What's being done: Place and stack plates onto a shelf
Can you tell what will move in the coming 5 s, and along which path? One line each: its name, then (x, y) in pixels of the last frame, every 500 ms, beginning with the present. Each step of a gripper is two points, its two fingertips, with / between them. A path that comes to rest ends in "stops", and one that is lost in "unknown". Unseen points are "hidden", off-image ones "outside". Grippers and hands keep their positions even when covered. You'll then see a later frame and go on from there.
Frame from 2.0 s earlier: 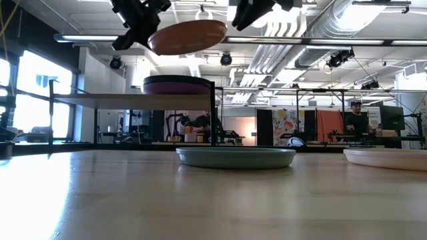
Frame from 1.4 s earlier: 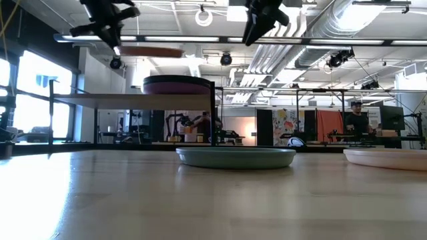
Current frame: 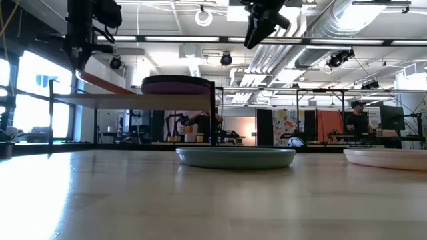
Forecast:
peach plate: (395, 159) (395, 159) (395, 159) (395, 159) (395, 159) (395, 159) (395, 159) (395, 159) (395, 159) (396, 159) (392, 147)
robot's left gripper: (79, 74)/(79, 74) (81, 79)/(81, 79) (78, 79)/(83, 80) (93, 77)/(98, 77) (110, 69)/(113, 68) (111, 58)/(114, 55) (128, 42)/(130, 39) (131, 43)/(132, 40) (136, 51)/(138, 47) (138, 51)/(139, 48) (140, 53)/(141, 50)
robot's right gripper: (247, 49)/(245, 47) (248, 49)/(245, 47) (249, 50)/(246, 48) (253, 50)/(252, 51) (266, 51)/(268, 55) (299, 73)/(304, 77) (337, 87)/(344, 89) (375, 123)/(382, 122) (388, 155)/(396, 154) (399, 167)/(405, 166) (396, 159)/(396, 159)

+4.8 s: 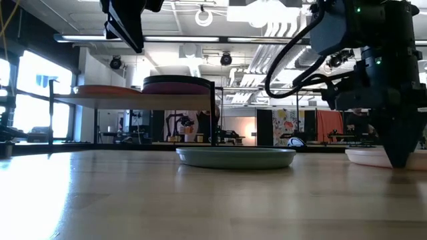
peach plate: (397, 159) (384, 128) (346, 99) (291, 71) (244, 49) (232, 46) (226, 45) (219, 40) (212, 37) (209, 47) (204, 44)
robot's left gripper: (140, 53)/(141, 50) (141, 54)/(142, 51) (144, 59)/(147, 56) (158, 62)/(161, 59) (175, 59)/(178, 56) (175, 54)/(179, 51) (180, 37)/(183, 34) (169, 44)/(173, 41) (169, 42)/(173, 39) (160, 47)/(164, 44) (160, 47)/(164, 44)
robot's right gripper: (402, 166)/(402, 166) (370, 123)/(370, 123) (322, 61)/(322, 61) (273, 40)/(273, 40) (251, 38)/(251, 38) (250, 39)/(250, 39) (251, 39)/(251, 39) (251, 36)/(251, 36) (243, 36)/(243, 36) (239, 44)/(239, 44) (235, 42)/(235, 42)

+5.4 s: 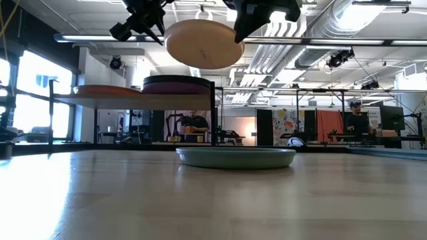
peach plate: (204, 44) (205, 44) (205, 45) (206, 45) (204, 44) (201, 44) (185, 47) (149, 54) (111, 60) (110, 68) (110, 76)
robot's left gripper: (162, 46)/(166, 43) (167, 45)/(171, 42) (169, 52)/(173, 49) (169, 52)/(173, 49) (170, 53)/(170, 52) (169, 54)/(169, 54) (154, 58)/(154, 58) (119, 54)/(119, 54) (79, 51)/(79, 51) (77, 56)/(77, 56) (80, 66)/(80, 66)
robot's right gripper: (234, 41)/(234, 41) (235, 42)/(235, 42) (242, 46)/(242, 46) (234, 42)/(234, 42) (233, 41)/(233, 41) (232, 42)/(231, 42) (240, 45)/(233, 43) (242, 46)/(235, 44) stops

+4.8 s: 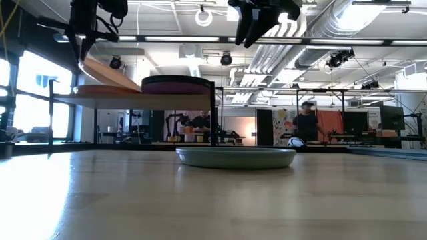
peach plate: (110, 73) (109, 79) (108, 84) (107, 88) stops
robot's left gripper: (80, 63)/(80, 63) (81, 66)/(82, 66) (80, 67)/(83, 68) (93, 67)/(97, 67) (129, 57)/(132, 56) (129, 43)/(131, 41) (130, 41)/(131, 39) (137, 39)/(139, 37) stops
robot's right gripper: (244, 47)/(237, 45) (244, 47)/(237, 45) (244, 47)/(237, 45) (256, 53)/(251, 54) (286, 51)/(285, 57) (312, 17)/(311, 28) outside outside outside outside outside

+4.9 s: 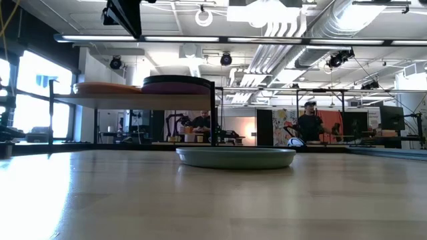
beige plate: hidden hidden hidden (389, 78) (323, 69) (264, 60) (232, 41) (217, 31) (208, 30) (207, 38) (208, 40)
robot's left gripper: (138, 39)/(139, 37) (138, 39)/(139, 37) (138, 39)/(139, 37) (138, 40)/(139, 38) (140, 49)/(142, 47) (139, 52)/(143, 49) (149, 54)/(156, 50) (160, 38)/(166, 33) (163, 37)/(169, 33) (169, 50)/(176, 45) (171, 57)/(177, 52)
robot's right gripper: outside outside outside (390, 46)/(390, 46) (298, 45)/(298, 45) (266, 50)/(266, 50) (243, 31)/(243, 31) (246, 30)/(246, 30) (243, 34)/(243, 34) (243, 39)/(243, 39) (243, 40)/(243, 40)

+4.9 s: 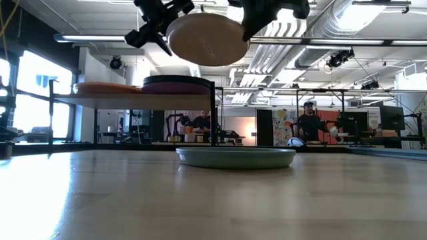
beige plate: (208, 39) (207, 40) (200, 43) (173, 49) (145, 57) (118, 64) (111, 71) (109, 77) (109, 83) stops
robot's left gripper: (171, 56)/(177, 51) (174, 56)/(174, 55) (172, 57)/(172, 57) (144, 55)/(144, 55) (100, 46)/(100, 46) (84, 51)/(84, 51) (80, 67)/(80, 67) (79, 68)/(81, 69) (78, 68)/(82, 69) (96, 66)/(99, 66) (107, 58)/(109, 57)
robot's right gripper: (243, 40)/(243, 40) (241, 40)/(241, 40) (241, 41)/(238, 40) (248, 40)/(240, 38) (250, 40)/(243, 39) (252, 41)/(245, 40) (253, 42)/(246, 41) (254, 42)/(247, 41) (254, 42)/(247, 41) (270, 57)/(267, 61) (277, 100)/(279, 104)

